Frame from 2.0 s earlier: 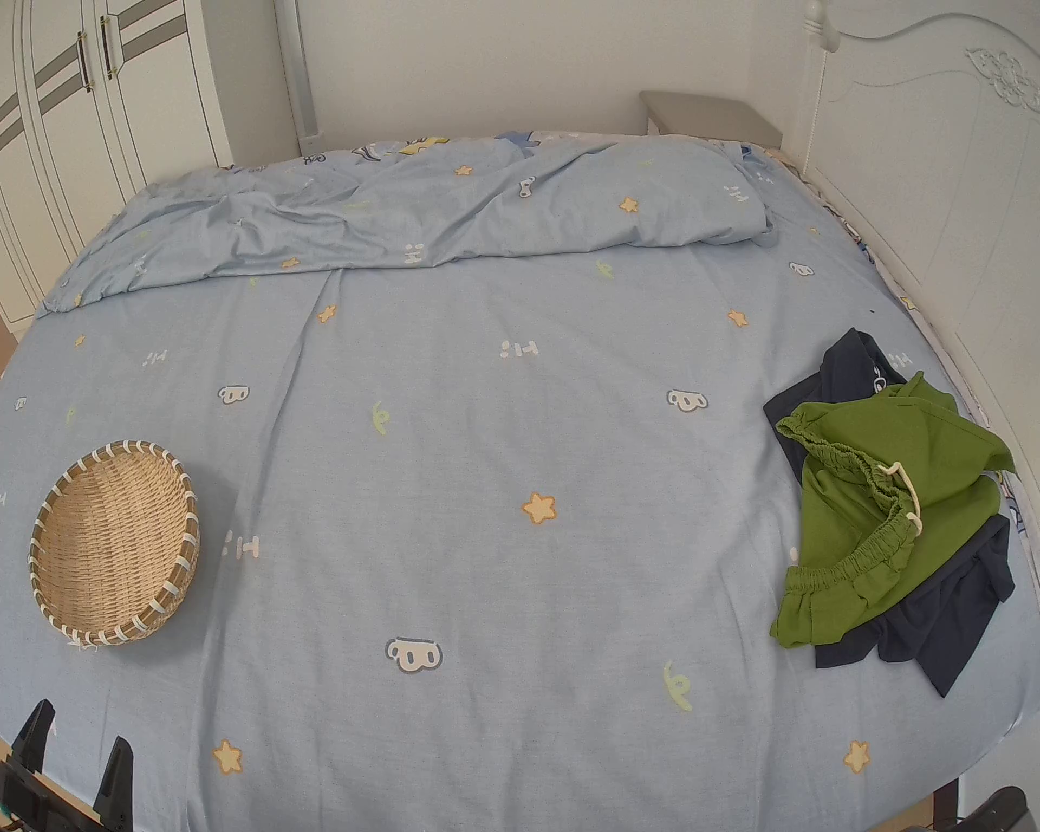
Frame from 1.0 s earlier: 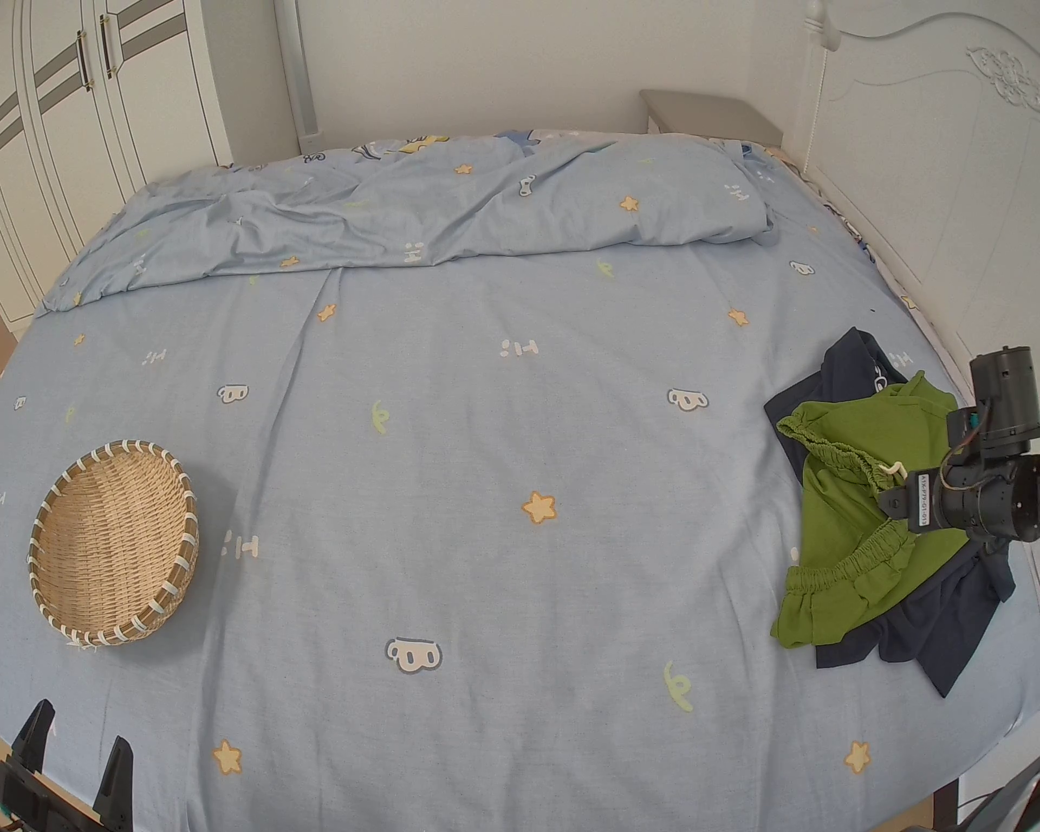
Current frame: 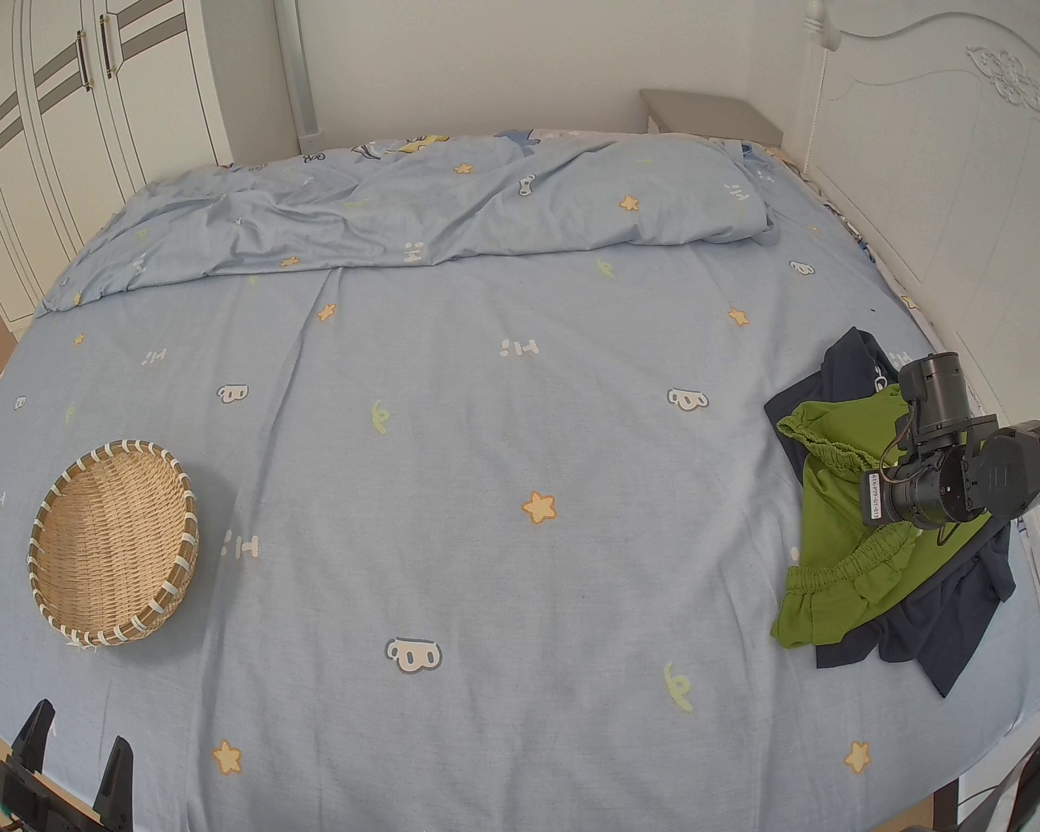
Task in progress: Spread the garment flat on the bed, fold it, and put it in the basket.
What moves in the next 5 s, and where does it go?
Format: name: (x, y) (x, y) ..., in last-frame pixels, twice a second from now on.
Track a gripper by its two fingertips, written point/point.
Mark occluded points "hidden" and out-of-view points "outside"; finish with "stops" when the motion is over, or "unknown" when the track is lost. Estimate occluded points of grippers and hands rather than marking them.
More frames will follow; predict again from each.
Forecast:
green drawstring shorts: (884, 502) (884, 501) (865, 503) (790, 523) (676, 537) (590, 529) (579, 544) (583, 562) (571, 564) stops
robot's left gripper: (45, 697)/(118, 735) (45, 697)/(118, 735) (45, 697)/(118, 735) (45, 697)/(118, 735) (45, 697)/(118, 735) (45, 697)/(118, 735) (45, 697)/(118, 736) (43, 696)/(115, 734) (40, 692)/(115, 734) outside (155, 559)/(198, 557)
robot's right gripper: (859, 499)/(898, 492) (869, 469)/(876, 468) (800, 423)/(808, 425) (667, 384)/(677, 388) (513, 389)/(525, 392) (409, 317)/(421, 322) (312, 373)/(423, 402) (352, 512)/(462, 514) (437, 532)/(536, 524) (512, 469)/(604, 485) (725, 416)/(780, 455)

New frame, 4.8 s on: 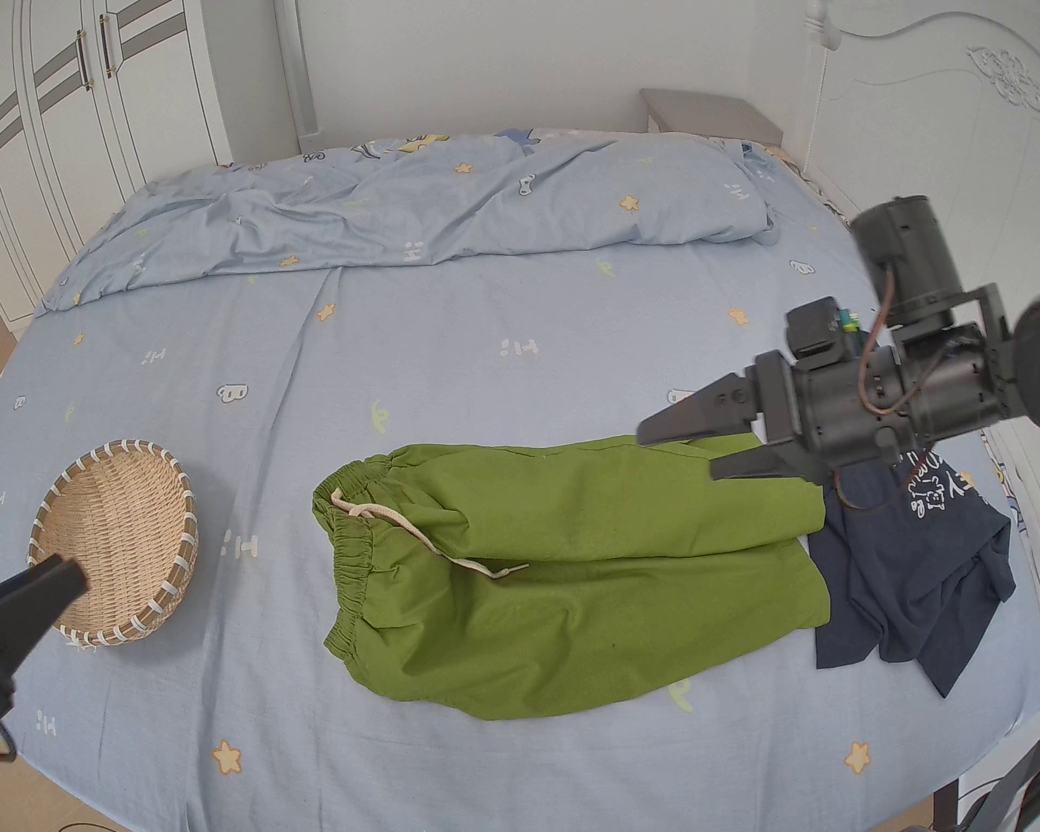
green drawstring shorts: (569, 564) (569, 564) (569, 564) (569, 564) (569, 564) (569, 564) (558, 563) (544, 563) (533, 562) stops
robot's left gripper: (56, 550)/(70, 558) (243, 580)/(289, 583) (280, 591)/(319, 603) (316, 615)/(355, 625) (330, 631)/(367, 639) (350, 639)/(362, 644) (331, 647)/(335, 648) (262, 638)/(264, 637) (253, 619)/(255, 617) (251, 603)/(253, 600) (250, 599)/(252, 596)
robot's right gripper: (637, 438)/(707, 470) (804, 397)/(845, 444) (831, 392)/(868, 441) (832, 387)/(868, 435) (831, 391)/(867, 438) (829, 397)/(865, 443) (828, 399)/(864, 445) (806, 485)/(845, 516) (792, 622)/(825, 627) (761, 638)/(792, 637) (744, 660)/(768, 658)

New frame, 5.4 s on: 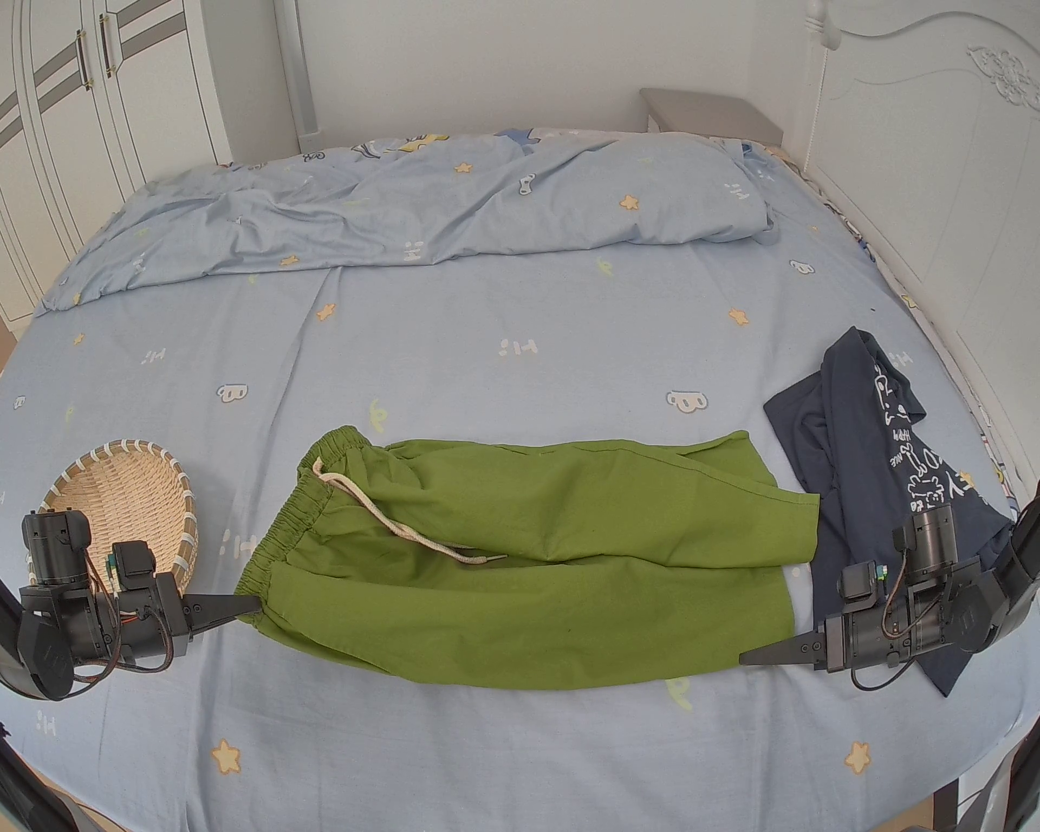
green drawstring shorts: (530, 557) (528, 554) (523, 573) (513, 620) (511, 648) (509, 677) stops
robot's left gripper: (250, 598)/(251, 595) (239, 590)/(240, 587) (229, 621)/(230, 618) (222, 711)/(224, 708) (206, 754)/(210, 753) (215, 782)/(219, 782) (206, 791)/(242, 783) (173, 721)/(205, 699) (196, 509)/(228, 464) (282, 494)/(323, 451) (312, 529)/(358, 494)
robot's right gripper: (737, 662)/(761, 659) (762, 653)/(764, 653) (770, 673)/(772, 673) (770, 740)/(771, 740) (774, 787)/(776, 787) (775, 801)/(778, 800) (755, 814)/(791, 798) (784, 752)/(816, 736) (842, 525)/(865, 519) (851, 487)/(874, 485) (843, 501)/(866, 496)

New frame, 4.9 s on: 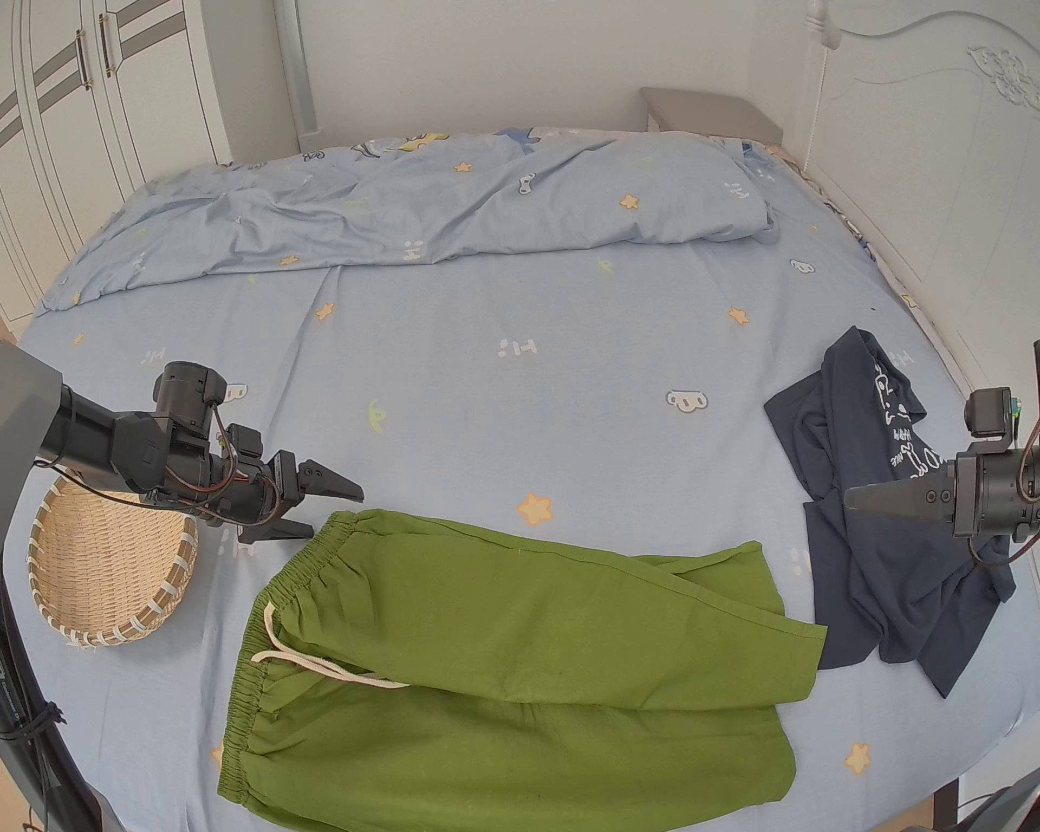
green drawstring shorts: (510, 682) (510, 682) (506, 678) (499, 672) (497, 671) (497, 671) (500, 668) (504, 662) (513, 642) (519, 619) (517, 599)
robot's left gripper: (308, 526)/(355, 490) (340, 516)/(343, 513) (308, 495)/(312, 492) (296, 487)/(300, 484) (297, 488)/(300, 485) (299, 489)/(302, 486) (299, 490)/(303, 487) (296, 487)/(299, 484) (286, 476)/(290, 473) (266, 458)/(270, 455) (254, 444)/(257, 441)
robot's right gripper: (844, 501)/(867, 496) (843, 501)/(866, 497) (840, 502)/(864, 498) (803, 566)/(834, 566) (762, 608)/(800, 607) (748, 603)/(786, 602) (760, 595)/(766, 596) (776, 557)/(779, 558) (779, 487)/(783, 486) (802, 444)/(805, 443) (750, 355)/(755, 356)

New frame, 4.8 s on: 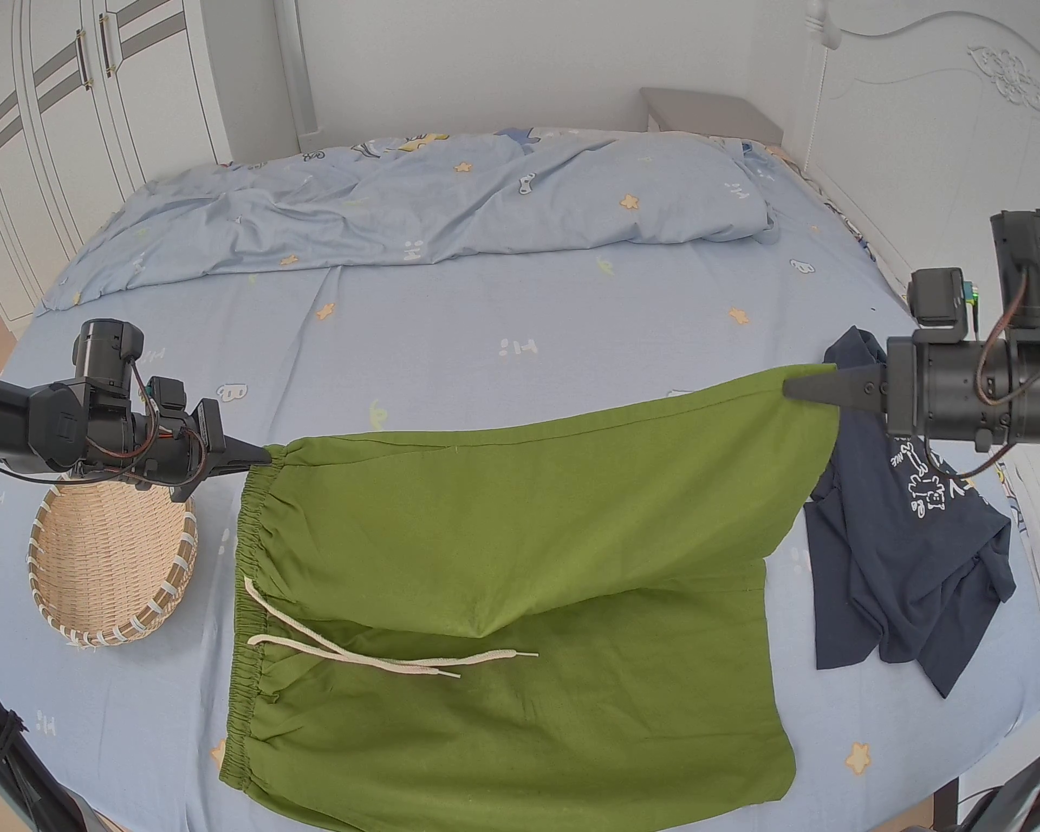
green drawstring shorts: (520, 608) (514, 587) (510, 572) (509, 575) (505, 577) (505, 596) stops
robot's left gripper: (259, 456)/(263, 452) (247, 426)/(250, 423) (242, 414)/(245, 411) (244, 417)/(247, 415) (247, 412)/(250, 410) (233, 424)/(272, 398) (239, 416)/(279, 381) (243, 469)/(281, 423) (235, 681)/(275, 658) (219, 707)/(250, 689) (208, 703)/(240, 688)
robot's right gripper: (782, 388)/(786, 388) (712, 323)/(717, 324) (696, 298)/(701, 299) (694, 313)/(699, 314) (689, 332)/(693, 333) (661, 366)/(706, 375) (675, 339)/(727, 356) (736, 410)/(789, 431) (777, 520)/(826, 532) (786, 536)/(835, 543) (783, 542)/(832, 548)

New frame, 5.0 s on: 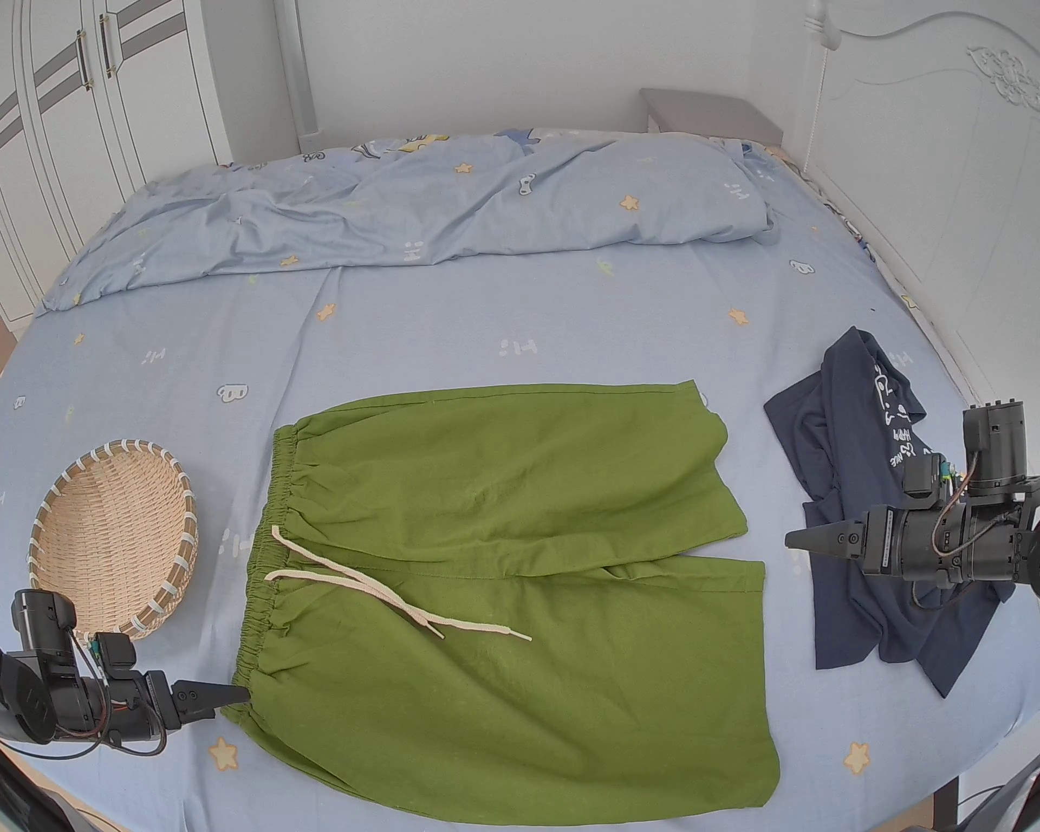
robot's left gripper: (208, 703)/(240, 688) (227, 710)/(260, 701) (239, 697)/(268, 687) (247, 700)/(250, 698) (229, 698)/(231, 696) (227, 695)/(229, 693) (227, 694)/(229, 693) (228, 695)/(230, 693) (227, 695)/(229, 693) (227, 698)/(229, 696) (235, 704)/(237, 701)
robot's right gripper: (783, 542)/(832, 548) (782, 543)/(831, 549) (779, 547)/(828, 551) (777, 555)/(827, 560) (774, 707)/(822, 698) (750, 795)/(789, 772) (713, 816)/(754, 789) (684, 819)/(725, 791) (689, 816)/(725, 796) (737, 813)/(742, 811) (742, 787)/(746, 785)

